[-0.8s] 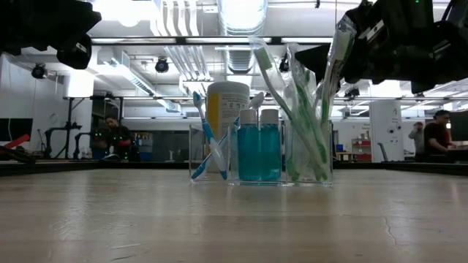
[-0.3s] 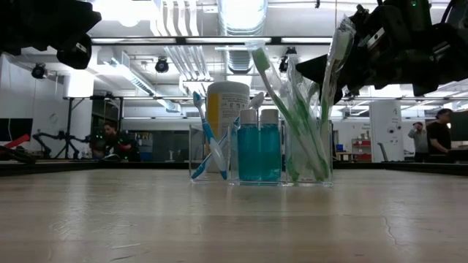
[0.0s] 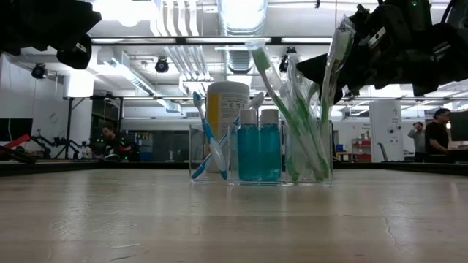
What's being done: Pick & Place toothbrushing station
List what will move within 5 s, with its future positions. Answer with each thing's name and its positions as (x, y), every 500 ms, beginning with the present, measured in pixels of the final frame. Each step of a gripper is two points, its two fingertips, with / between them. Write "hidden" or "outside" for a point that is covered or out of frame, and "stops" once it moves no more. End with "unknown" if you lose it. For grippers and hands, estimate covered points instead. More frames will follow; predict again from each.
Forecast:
robot's right gripper: (297, 67)/(296, 68) (300, 48)/(293, 59) (308, 9)/(300, 20) outside outside outside (353, 12)/(353, 12) (362, 33)/(362, 33) (368, 44)/(368, 44) (370, 51)/(370, 51) (369, 54)/(369, 55)

